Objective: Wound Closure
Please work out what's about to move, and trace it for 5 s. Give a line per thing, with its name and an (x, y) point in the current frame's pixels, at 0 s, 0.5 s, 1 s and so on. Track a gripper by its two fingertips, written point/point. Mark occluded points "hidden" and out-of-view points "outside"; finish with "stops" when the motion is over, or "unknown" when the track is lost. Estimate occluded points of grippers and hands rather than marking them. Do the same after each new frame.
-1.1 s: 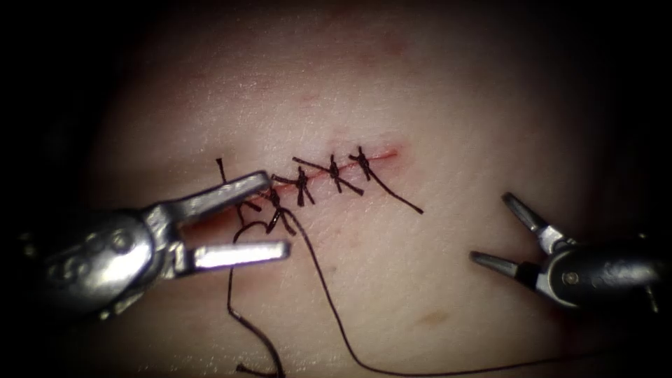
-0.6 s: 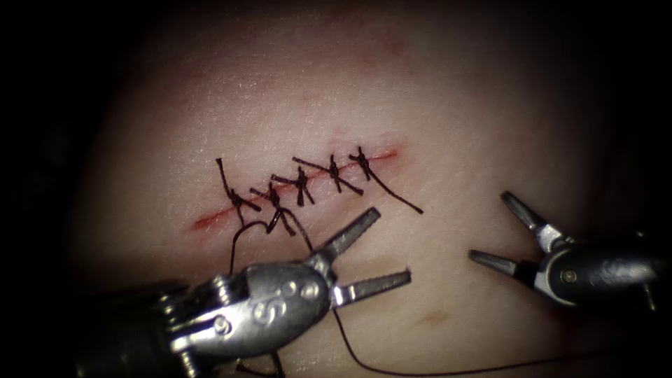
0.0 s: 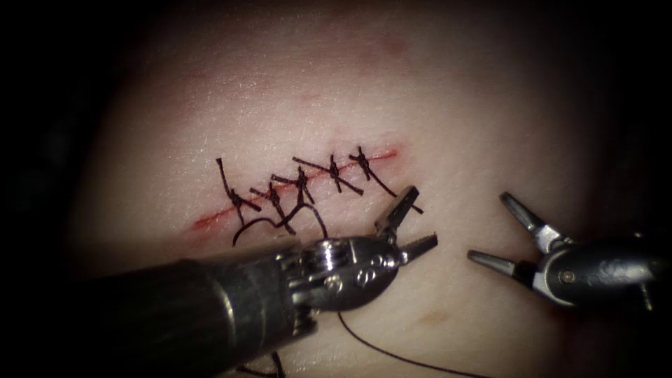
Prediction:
short black suture tail: (399, 197) (399, 197) (386, 202) (375, 205) (375, 206) (381, 207) (381, 207) (380, 210) (376, 229) (354, 319) (299, 322)
long black suture thread with needle: (327, 278) (346, 257) (337, 256) stops
left gripper: (415, 189)/(436, 239) (410, 188)/(424, 228) (403, 194)/(412, 216) (395, 197)/(400, 209) (393, 200)/(399, 212) (400, 203)/(405, 214) (399, 202)/(405, 215) (399, 205)/(405, 217) (400, 225)/(406, 238) (377, 323)/(383, 337) (317, 326)/(326, 344)
right gripper: (502, 195)/(468, 254) (494, 194)/(459, 254) (486, 186)/(457, 245) (458, 175)/(437, 232) (400, 164)/(387, 220) (353, 159)/(343, 216) (328, 153)/(319, 211) (316, 160)/(310, 198) (334, 161)/(326, 205) (412, 157)/(398, 218) (431, 165)/(415, 225)

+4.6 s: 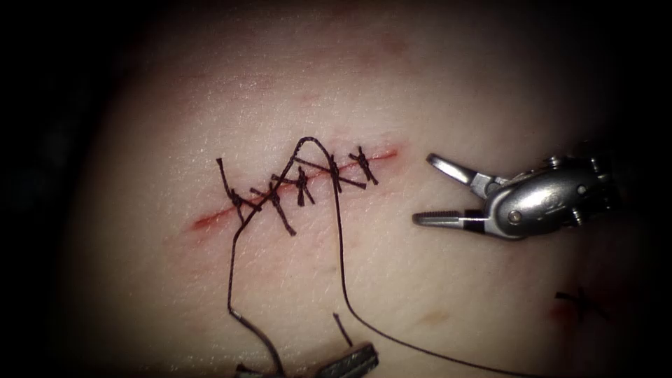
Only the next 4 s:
short black suture tail: (349, 339) (287, 318) (225, 296) (163, 275) (138, 311) stops
left gripper: (371, 345)/(377, 360) (304, 321)/(313, 341) (238, 296)/(250, 321) (171, 272)/(186, 301) (121, 321)/(138, 353) (78, 360)/(94, 377) (128, 292)/(142, 323) (178, 224)/(189, 267) (208, 184)/(217, 234)
right gripper: (428, 158)/(414, 218) (431, 167)/(415, 227) (434, 176)/(417, 235) (437, 185)/(419, 244) (437, 186)/(420, 246) (434, 183)/(416, 244) (441, 180)/(430, 240) (449, 177)/(444, 237) (454, 175)/(453, 235)

